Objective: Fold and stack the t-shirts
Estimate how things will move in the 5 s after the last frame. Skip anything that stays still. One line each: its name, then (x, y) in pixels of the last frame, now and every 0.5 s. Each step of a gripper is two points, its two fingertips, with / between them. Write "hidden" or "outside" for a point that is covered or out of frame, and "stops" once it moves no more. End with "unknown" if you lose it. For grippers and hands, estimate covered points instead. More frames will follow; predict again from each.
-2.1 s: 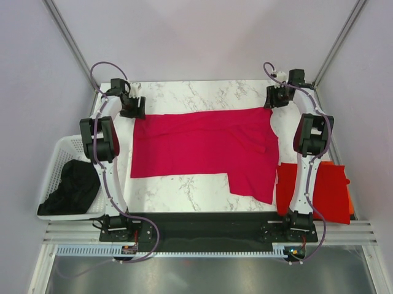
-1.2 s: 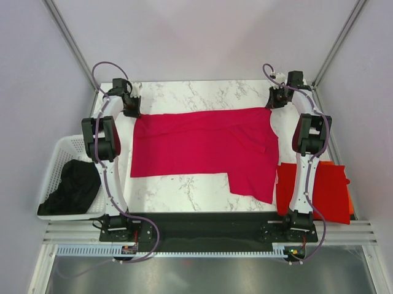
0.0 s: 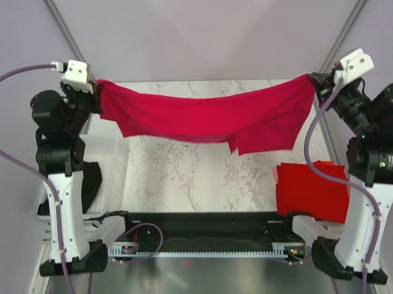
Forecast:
crimson t-shirt: (214, 115) (215, 160) (208, 159) (206, 147) (206, 136) stops
robot's left gripper: (101, 83)/(101, 83) (127, 110)/(127, 110) (138, 123)/(138, 123) (137, 114)/(137, 114) (134, 104)/(135, 104) (122, 92)/(133, 94) (129, 131)/(138, 135) (129, 137)/(137, 141) (128, 143)/(137, 148) (129, 161)/(136, 167) (128, 167)/(136, 172)
robot's right gripper: (312, 73)/(312, 73) (283, 97)/(283, 97) (266, 115)/(266, 115) (265, 104)/(265, 104) (260, 92)/(262, 91) (263, 89)/(271, 83) (263, 164)/(263, 157) (265, 185)/(261, 178) (266, 186)/(262, 179) (264, 182)/(264, 182) (264, 182)/(264, 182)

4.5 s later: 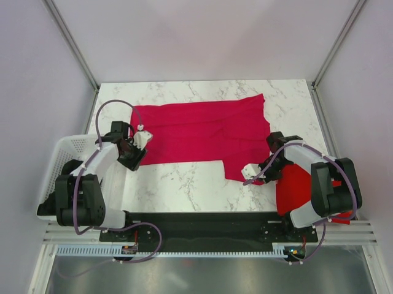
crimson t-shirt: (206, 135) (206, 135) (206, 135) (205, 134) (204, 129) (203, 123) stops
robot's left gripper: (129, 163)/(137, 168) (128, 166)/(136, 172) (129, 161)/(135, 166) (132, 164)/(132, 164) (130, 152)/(130, 152) (134, 133)/(134, 133) (137, 127)/(137, 127) (129, 119)/(133, 121) (144, 125)/(148, 128) (139, 136)/(142, 138) (139, 137)/(142, 138)
robot's right gripper: (264, 182)/(264, 182) (264, 182)/(264, 182) (264, 182)/(264, 182) (264, 181)/(264, 181) (267, 139)/(267, 139) (261, 108)/(261, 108) (257, 94)/(257, 94) (255, 92)/(259, 88) (240, 117)/(243, 113) (238, 127)/(241, 122) (236, 130)/(240, 123)

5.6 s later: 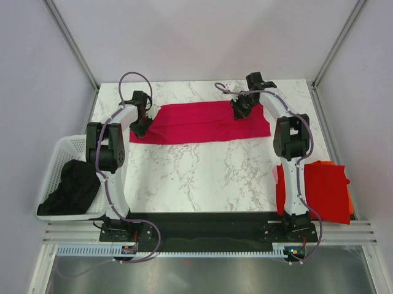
crimson t-shirt: (202, 122) (202, 122) (202, 122) (202, 122) (202, 127) (201, 138) (197, 146) (194, 148) (194, 146) (197, 147) (202, 149)
robot's left gripper: (139, 137)/(142, 138) (137, 137)/(141, 139) (135, 140)/(139, 145) (138, 139)/(140, 141) (142, 150)/(142, 150) (156, 179)/(156, 179) (177, 198)/(176, 201) (193, 183)/(193, 187) (183, 194)/(183, 196) (190, 197)/(191, 200) (215, 202)/(215, 204)
robot's right gripper: (234, 119)/(234, 119) (220, 104)/(225, 97) (223, 101)/(230, 93) (224, 107)/(230, 100) (234, 113)/(240, 107) (238, 122)/(245, 117) (223, 105)/(229, 98) (222, 90)/(230, 81) (228, 98)/(236, 91) (229, 112)/(236, 105) (224, 106)/(231, 99)

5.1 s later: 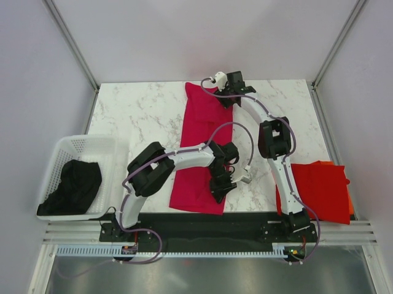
robot's left gripper: (220, 201)/(220, 203) (228, 192)/(229, 196) (202, 162)/(206, 163) (202, 180)/(207, 180) (207, 191)/(211, 191) (211, 198)/(212, 198) (211, 201)/(211, 201) (208, 201)/(209, 201) (180, 173)/(188, 173) (175, 192)/(183, 189) (177, 202)/(185, 198)
robot's right gripper: (223, 105)/(230, 98) (219, 99)/(228, 92) (233, 84)/(245, 76) (231, 125)/(241, 118) (225, 121)/(234, 114) (221, 116)/(230, 110) (215, 113)/(224, 107) (215, 111)/(225, 105) (227, 105)/(239, 101) (235, 177)/(243, 179) (231, 195)/(240, 199)

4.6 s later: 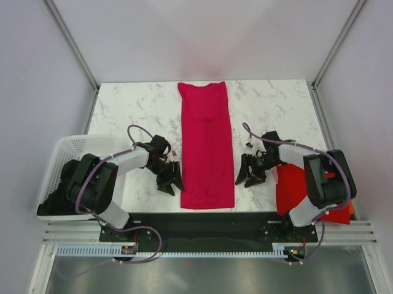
crimson t-shirt: (207, 146) (207, 146) (207, 146) (206, 143) (205, 126) (206, 124) (205, 121) (205, 119) stops
robot's left gripper: (175, 194)/(184, 190) (179, 203)/(186, 199) (184, 203)/(188, 202) (187, 194)/(187, 194) (184, 154)/(184, 154) (187, 141)/(187, 141) (188, 131)/(188, 131) (177, 128)/(189, 128) (170, 133)/(181, 131) (177, 160)/(186, 153) (180, 158)/(186, 153)
robot's right gripper: (235, 183)/(244, 186) (230, 196)/(239, 200) (227, 200)/(234, 204) (228, 192)/(228, 192) (223, 154)/(223, 154) (225, 140)/(225, 140) (222, 129)/(222, 129) (221, 125)/(225, 126) (233, 129)/(240, 132) (228, 144)/(234, 150) (226, 149)/(232, 154)

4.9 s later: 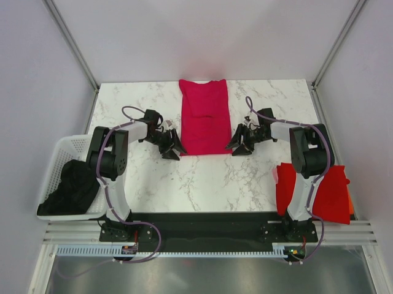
crimson t-shirt: (205, 118) (205, 118) (208, 119) (209, 124) (209, 122) (209, 117) (208, 105) stops
robot's left gripper: (180, 159)/(186, 153) (184, 156)/(186, 154) (184, 150)/(184, 150) (183, 146)/(183, 146) (185, 130)/(185, 130) (189, 104)/(189, 104) (182, 93)/(190, 91) (177, 69)/(185, 70) (201, 100)/(201, 100) (199, 111)/(199, 111) (195, 115)/(195, 115)
robot's right gripper: (226, 149)/(232, 154) (226, 149)/(230, 153) (229, 153)/(229, 153) (233, 149)/(233, 149) (233, 132)/(233, 132) (231, 103)/(231, 103) (224, 90)/(231, 91) (231, 72)/(241, 73) (232, 89)/(240, 93) (229, 98)/(236, 103) (221, 100)/(228, 104)

